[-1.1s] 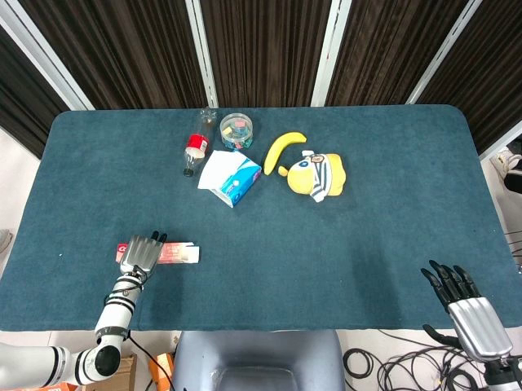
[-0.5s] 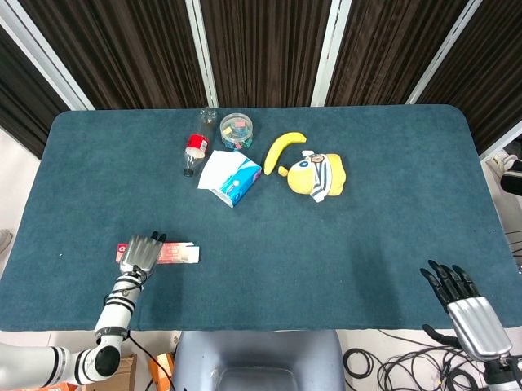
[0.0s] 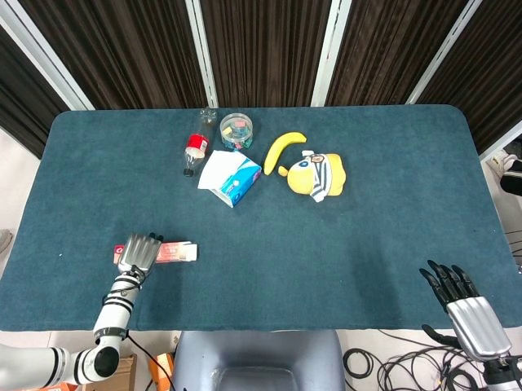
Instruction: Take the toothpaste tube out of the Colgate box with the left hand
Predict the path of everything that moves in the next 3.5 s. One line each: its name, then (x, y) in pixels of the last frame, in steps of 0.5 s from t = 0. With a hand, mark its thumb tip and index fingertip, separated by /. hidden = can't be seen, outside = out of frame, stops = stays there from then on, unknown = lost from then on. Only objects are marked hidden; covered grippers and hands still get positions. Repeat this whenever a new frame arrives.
red Colgate box: (155, 253) (136, 246) (109, 238) (108, 224) (114, 222) (133, 260) (138, 272) (139, 273)
pink and red toothpaste tube: hidden hidden hidden (156, 236) (151, 247) stops
left robot hand: (150, 262)/(162, 237) (141, 255)/(148, 232) (131, 247)/(132, 228) (134, 235)/(133, 215) (122, 234)/(127, 209) (130, 270)/(141, 245) (130, 282)/(145, 249) (128, 290)/(143, 246)

